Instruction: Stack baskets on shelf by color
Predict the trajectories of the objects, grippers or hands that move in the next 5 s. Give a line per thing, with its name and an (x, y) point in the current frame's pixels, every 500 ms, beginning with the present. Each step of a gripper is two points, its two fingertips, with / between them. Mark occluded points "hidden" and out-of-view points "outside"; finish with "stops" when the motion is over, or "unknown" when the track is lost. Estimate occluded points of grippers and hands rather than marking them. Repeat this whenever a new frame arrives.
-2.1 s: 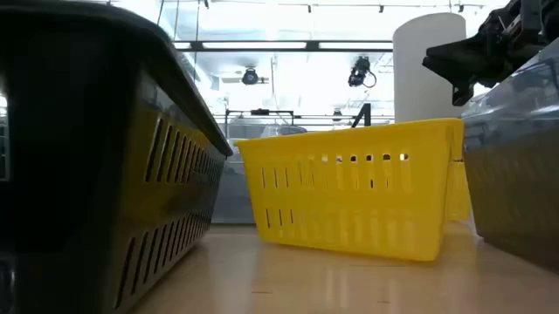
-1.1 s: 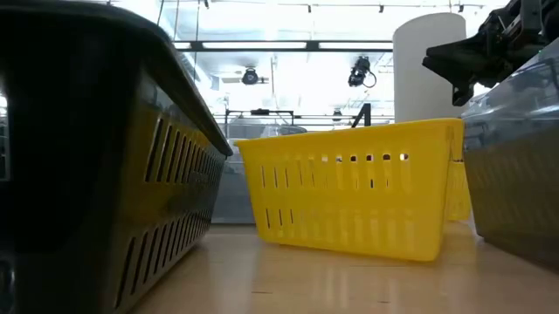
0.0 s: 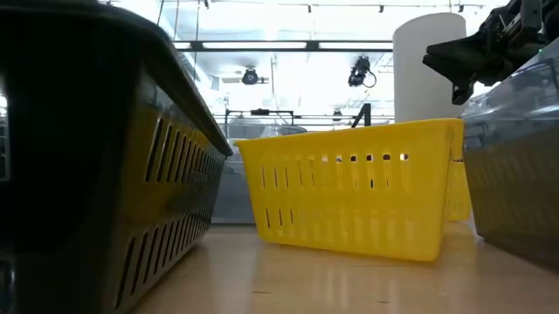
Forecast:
robot's left gripper: (79, 19)/(78, 18) outside outside outside outside outside outside outside (85, 16)/(85, 16) (149, 54)/(148, 54) (144, 101)/(144, 101)

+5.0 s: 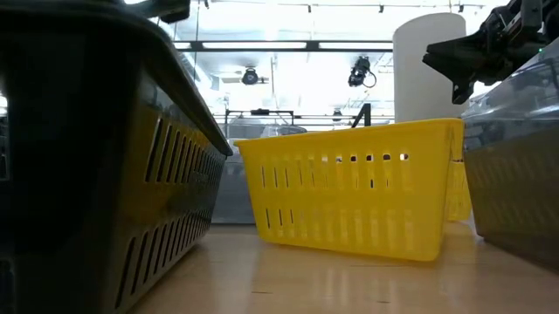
black slotted basket: (98, 159) (98, 159) (98, 159) (98, 159) (98, 159) (92, 158) (79, 157) (79, 63) (79, 31) (72, 77) (90, 120)
robot's left gripper: (144, 101)/(144, 101) (123, 109)/(118, 110) (141, 107)/(114, 113) (137, 74)/(107, 72) (76, 92)/outside (30, 164)/outside outside outside outside (12, 77)/(10, 77) (48, 103)/(46, 103)

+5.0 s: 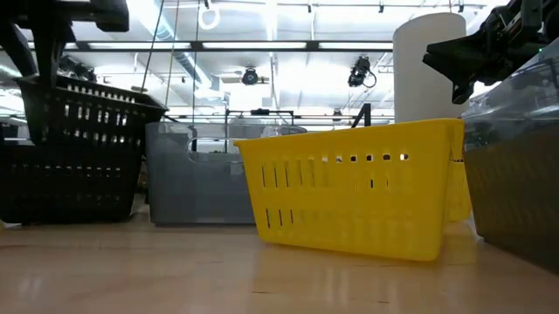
black slotted basket: (90, 120) (74, 153) (77, 164) (74, 177) (74, 177) (74, 177) (74, 177) (73, 177) (72, 173) (83, 144) (142, 95)
black slotted basket: (66, 184) (70, 182) (74, 184) (74, 184) (74, 184) (74, 184) (74, 184) (73, 184) (72, 181) (83, 153) (142, 103)
yellow slotted basket: (351, 189) (356, 189) (364, 190) stops
gray plastic bin: (225, 174) (230, 174) (237, 174) stops
robot's left gripper: (48, 103)/(46, 103) (45, 131)/(34, 133) (57, 125)/(31, 127) (107, 75)/(100, 69) (104, 78)/(108, 64) (71, 117)/(74, 107) (96, 137)/(97, 132) (79, 176)/(76, 175) (49, 181)/(48, 181) (34, 126)/(31, 125) (118, 79)/(117, 79)

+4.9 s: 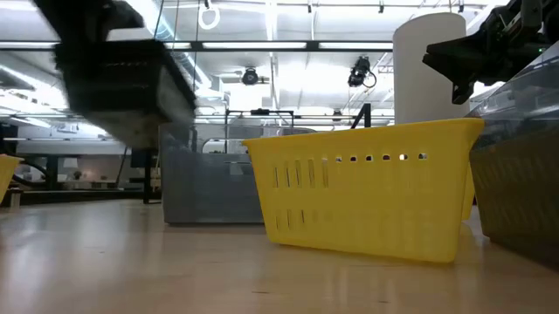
black slotted basket: (128, 89) (194, 118) (208, 138) (204, 145) (195, 164) stops
black slotted basket: (129, 98) (194, 125) (208, 144) (204, 150) (195, 169) stops
robot's left gripper: (99, 78)/(97, 77) (167, 113)/(166, 113) (192, 127)/(191, 127) (192, 132)/(192, 132) (172, 153)/(171, 153) (177, 145)/(173, 149) (187, 124)/(180, 120) (101, 123)/(81, 112) (184, 87)/(169, 72) (310, 87)/(299, 70) (319, 181)/(301, 184)

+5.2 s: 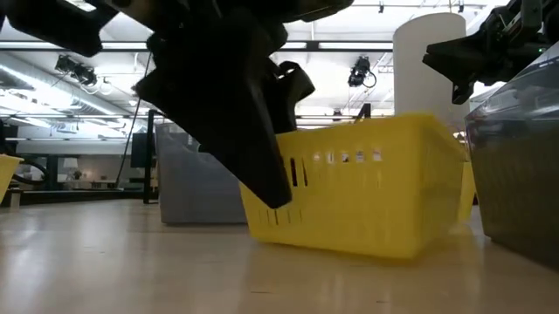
yellow slotted basket: (352, 187) (316, 61) (349, 66) (369, 94) (388, 121) (394, 141) (387, 156) (387, 177) (383, 183) (375, 179) (366, 175)
yellow slotted basket: (404, 191) (404, 191) (404, 191) (404, 191) (404, 191) (399, 191) (389, 191) (386, 191) (382, 189) (373, 185) (364, 181)
gray plastic bin: (232, 174) (190, 175) stops
robot's left gripper: (299, 199)/(286, 204) (273, 52)/(272, 51) (307, 67)/(307, 67) (302, 107)/(301, 107) (324, 129)/(324, 129) (322, 144)/(322, 144) (317, 142)/(308, 144) (320, 143)/(289, 145) (319, 155)/(290, 159) (334, 185)/(307, 190) (296, 178)/(294, 178)

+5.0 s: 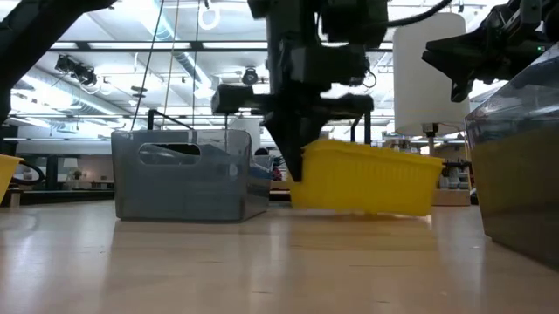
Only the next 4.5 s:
yellow slotted basket: (366, 175) (318, 141) (275, 121) (251, 152) (240, 167) stops
yellow slotted basket: (364, 181) (318, 147) (275, 126) (251, 156) (240, 172) stops
robot's left gripper: (296, 178)/(294, 178) (271, 93)/(270, 93) (261, 114)/(260, 114) (251, 147)/(251, 148) (236, 159)/(235, 160) (232, 158)/(230, 160) (251, 116)/(250, 115) (179, 76)/(170, 67) outside outside

